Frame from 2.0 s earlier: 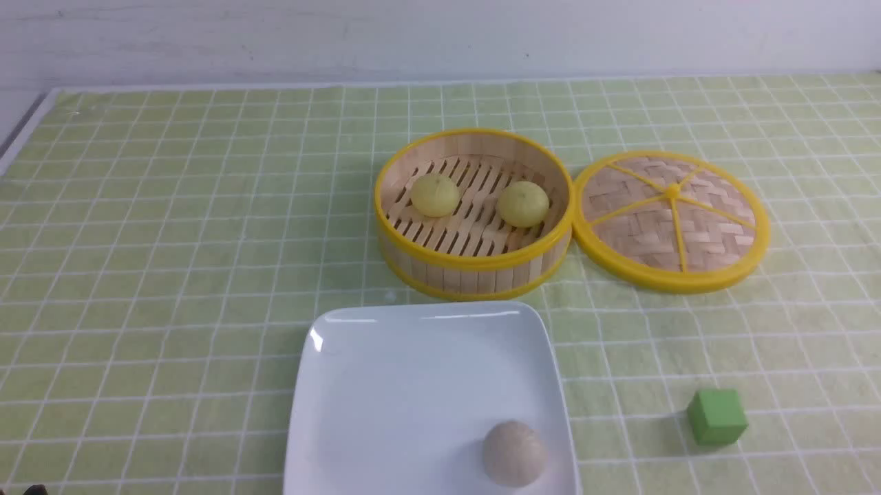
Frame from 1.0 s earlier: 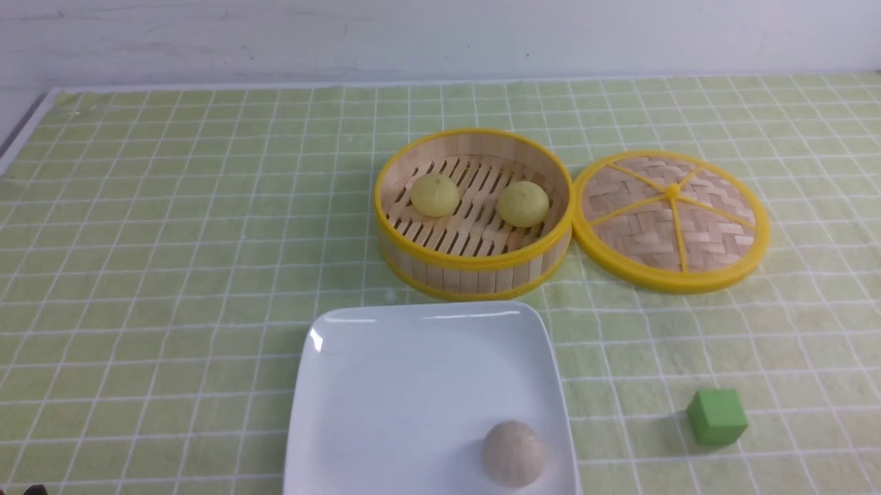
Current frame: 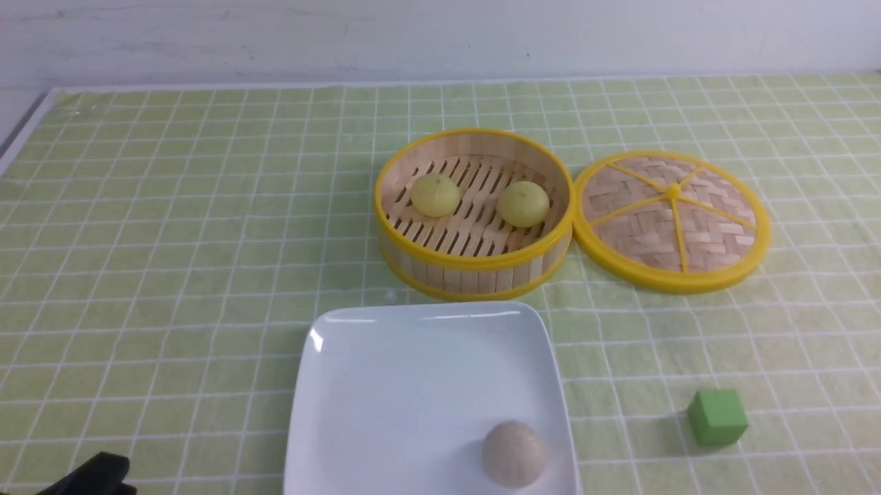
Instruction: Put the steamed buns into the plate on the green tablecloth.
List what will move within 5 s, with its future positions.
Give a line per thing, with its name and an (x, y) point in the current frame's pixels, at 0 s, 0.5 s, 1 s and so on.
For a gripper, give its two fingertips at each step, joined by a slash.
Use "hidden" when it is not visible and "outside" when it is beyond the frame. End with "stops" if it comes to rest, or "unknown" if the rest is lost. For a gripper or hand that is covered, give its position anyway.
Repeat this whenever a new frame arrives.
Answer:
yellow steamed bun: (523, 203) (523, 203) (523, 203) (523, 203) (525, 205) (526, 234) (502, 337) (487, 399) stops
robot's left gripper: (118, 493)/(111, 467) (54, 399)/(54, 398) (195, 444)/(195, 444) (209, 404)/(220, 401) (195, 402)/(233, 390) (193, 384)/(231, 372) (192, 371)/(230, 359) (193, 349)/(228, 336) (217, 211)/(217, 211) (392, 154)/(419, 155) (421, 203)/(452, 204)
robot's right gripper: outside outside outside (565, 205)/(596, 195) (503, 200)/(529, 189) (534, 175)/(536, 174) (475, 377)/(494, 367) (549, 260)/(584, 245) (777, 232)/(777, 232) (817, 494)/(818, 494) (791, 472)/(793, 471)

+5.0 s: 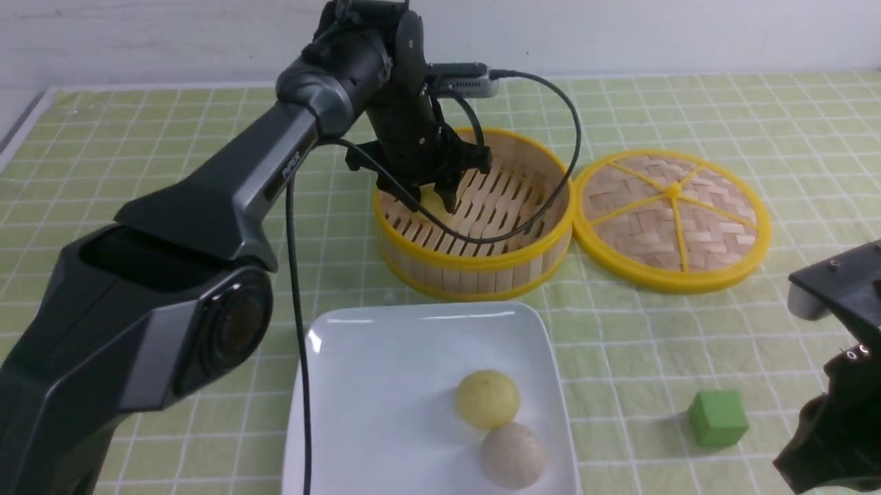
yellow steamed bun: (435, 195) (412, 263) (389, 330) (370, 385) (368, 391) (366, 397) stops
robot's left gripper: (421, 203)/(452, 204) (430, 87)/(432, 87) (332, 339)/(335, 339) (347, 382)/(381, 387) (345, 365)/(393, 372) (350, 369)/(385, 374) (358, 363)/(358, 363) (340, 311)/(341, 311) (91, 247)/(92, 247) outside (99, 374)/(104, 375)
robot's right gripper: (791, 472)/(793, 471) (791, 472)/(793, 471) (792, 476)/(796, 473) (849, 481)/(853, 478) outside outside outside outside outside outside outside

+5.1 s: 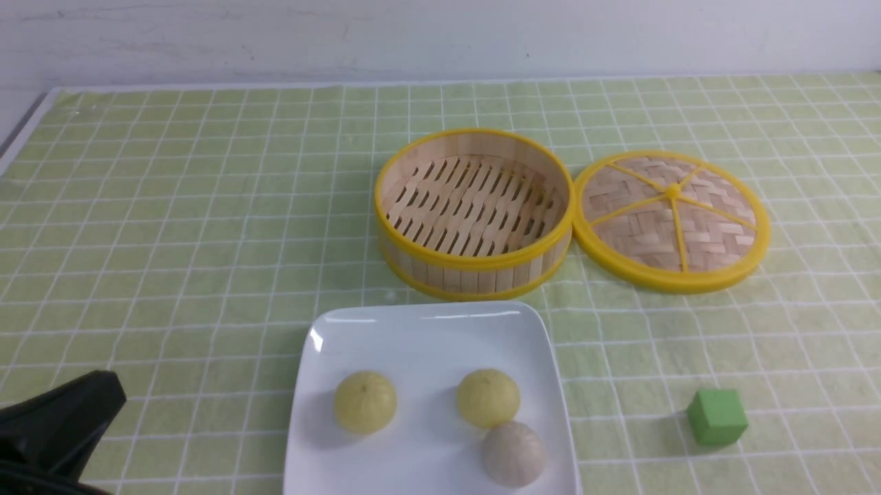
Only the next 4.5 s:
robot's left gripper: (104, 385)/(109, 385) (106, 459)/(113, 459) outside outside outside stops

